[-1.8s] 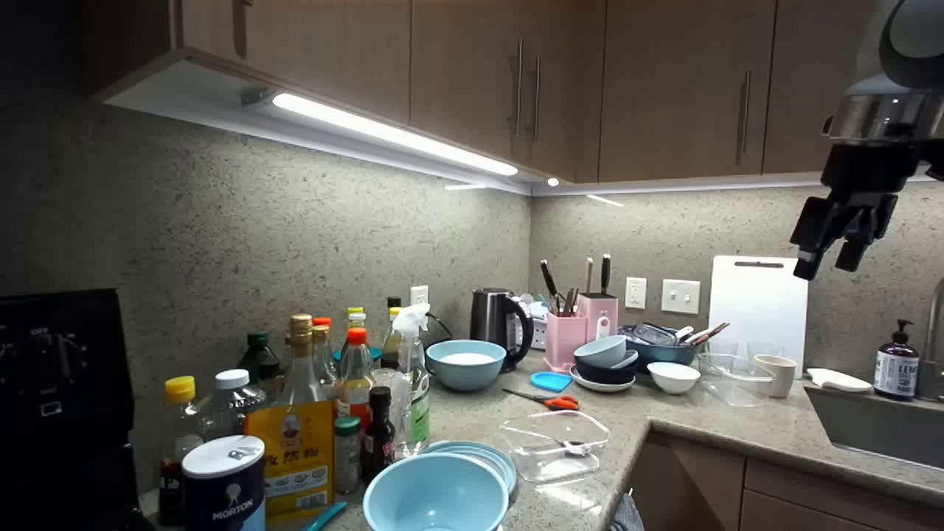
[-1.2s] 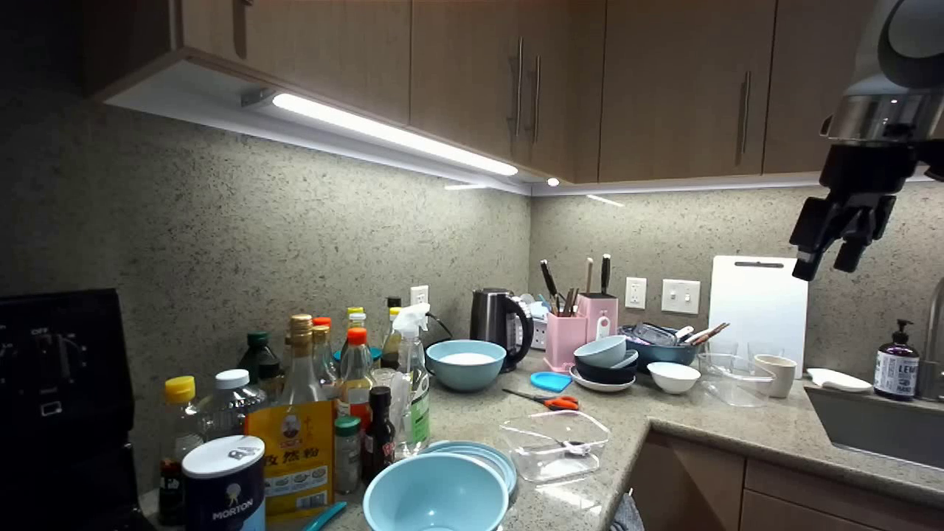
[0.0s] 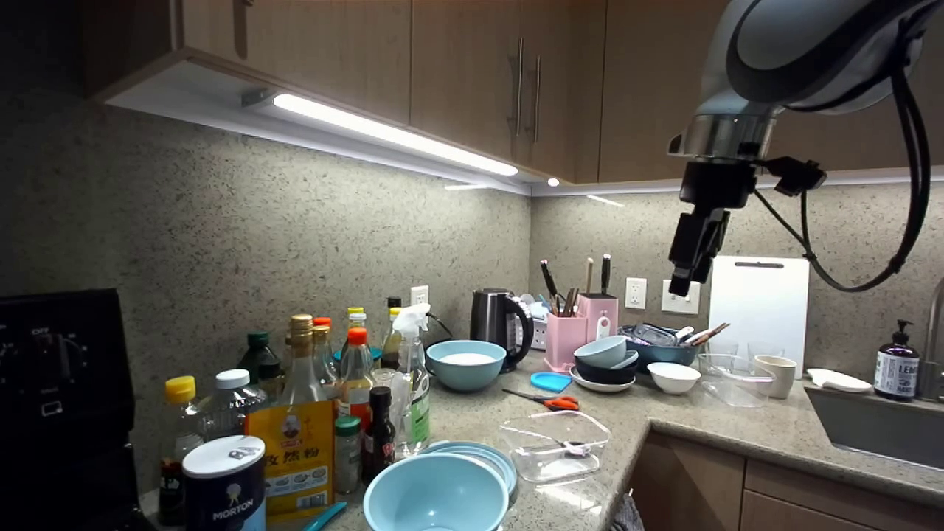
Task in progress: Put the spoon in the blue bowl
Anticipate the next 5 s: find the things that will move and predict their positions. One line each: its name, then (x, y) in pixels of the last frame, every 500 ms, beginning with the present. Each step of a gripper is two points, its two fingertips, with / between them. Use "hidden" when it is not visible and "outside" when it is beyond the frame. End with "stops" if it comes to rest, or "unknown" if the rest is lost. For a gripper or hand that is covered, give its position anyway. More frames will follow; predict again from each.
gripper: (697, 282)/(678, 294) (656, 321)/(636, 335) (646, 333)/(625, 348) (619, 363)/(600, 380) (589, 375)/(572, 394) (583, 385)/(562, 401) (588, 408)/(570, 428) (571, 414)/(554, 435) (557, 427)/(550, 452) (556, 431)/(551, 457) (556, 436)/(556, 457)

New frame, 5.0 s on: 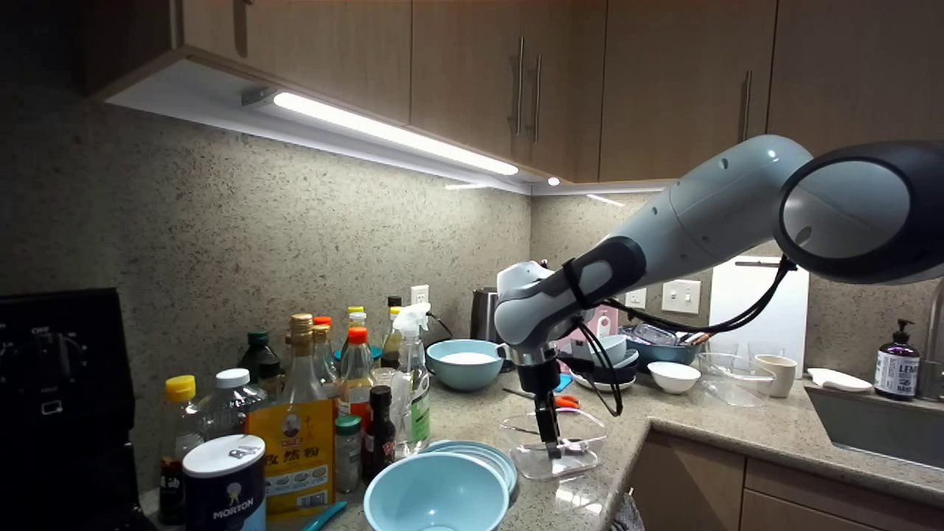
metal spoon: (552, 438) (548, 435) (546, 435) (545, 435) (545, 436) (547, 436) (547, 425) (537, 403) (520, 394) (503, 407) (471, 424)
gripper: (556, 436)/(556, 457) (563, 435)/(562, 443) (572, 433)/(572, 435) (559, 431)/(558, 441) (529, 426)/(528, 448) (539, 438)/(538, 449) (542, 431)/(542, 434) (531, 395)/(530, 398) (507, 396)/(506, 399) (505, 406)/(503, 410) (456, 421)/(454, 425)

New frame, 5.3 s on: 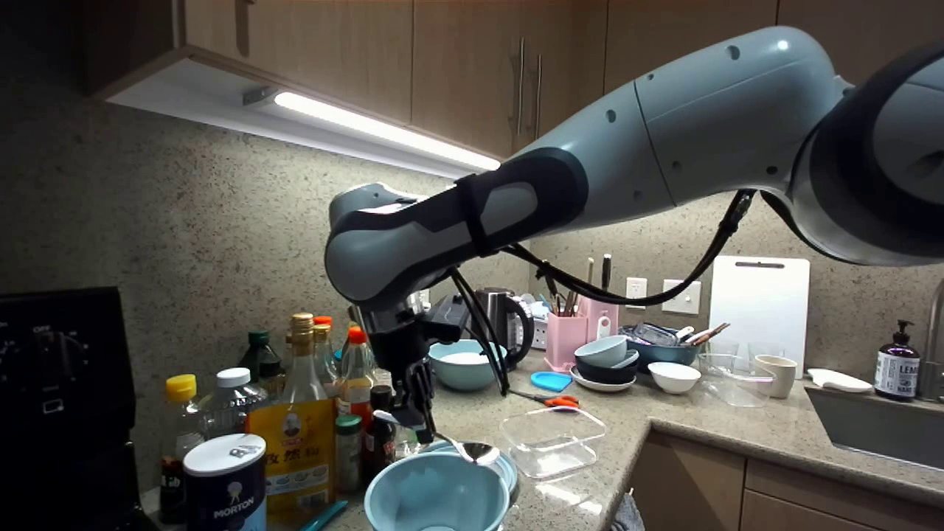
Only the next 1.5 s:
metal spoon: (441, 438) (423, 458) (407, 496) (403, 509)
gripper: (430, 434)/(428, 439) (409, 456)/(408, 461) (408, 460)/(405, 475) (417, 437)/(412, 470)

